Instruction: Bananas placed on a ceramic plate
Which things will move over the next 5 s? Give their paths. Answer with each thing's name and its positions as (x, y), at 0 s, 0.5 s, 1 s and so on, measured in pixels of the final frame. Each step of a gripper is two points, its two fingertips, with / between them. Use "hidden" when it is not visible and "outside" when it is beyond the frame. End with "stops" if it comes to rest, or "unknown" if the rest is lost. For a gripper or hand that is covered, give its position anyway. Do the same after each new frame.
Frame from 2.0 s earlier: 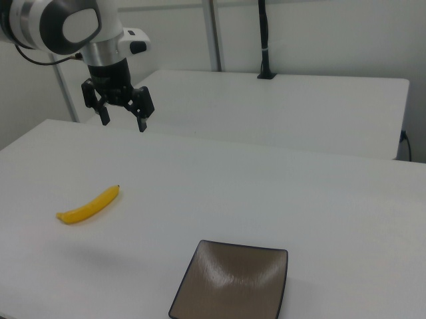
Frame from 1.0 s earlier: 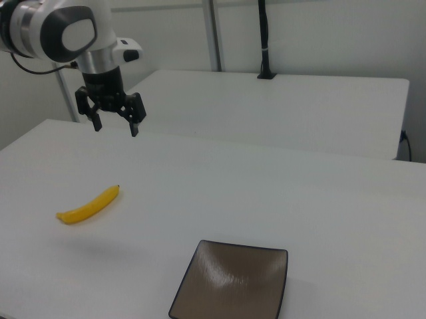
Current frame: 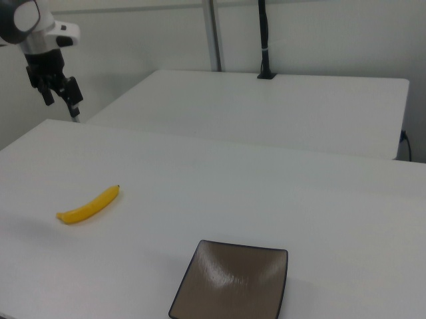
yellow banana: (91, 208) (91, 208) (91, 208) (91, 208) (91, 208) (91, 208) (91, 208) (92, 207) (98, 198) (104, 189) (110, 180)
gripper: (76, 116)/(53, 105) (91, 154)/(72, 144) (104, 186)/(86, 176) (107, 192)/(88, 181) (105, 200)/(86, 189) (106, 205)/(91, 197) (105, 208)/(94, 202) (104, 207)/(97, 204) (105, 201)/(98, 198) (110, 177)/(102, 175) (131, 172)/(120, 170)

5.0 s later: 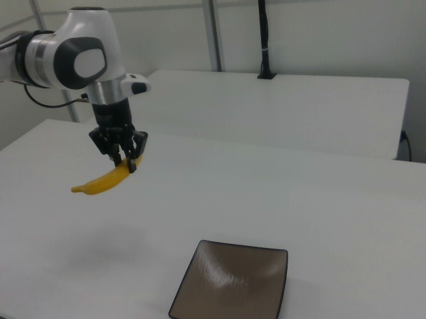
yellow banana: (111, 179) (148, 207) (186, 234) (200, 254) (213, 273) (224, 289) (227, 289) stops
gripper: (132, 172)/(120, 170) (181, 191)/(167, 190) (208, 219)/(193, 218) (231, 248)/(216, 246) (241, 269)/(226, 266) (249, 276)/(227, 271) (260, 274)/(219, 264) (242, 229)/(201, 220) (195, 175)/(159, 167) (134, 149)/(102, 144) (132, 142)/(100, 138)

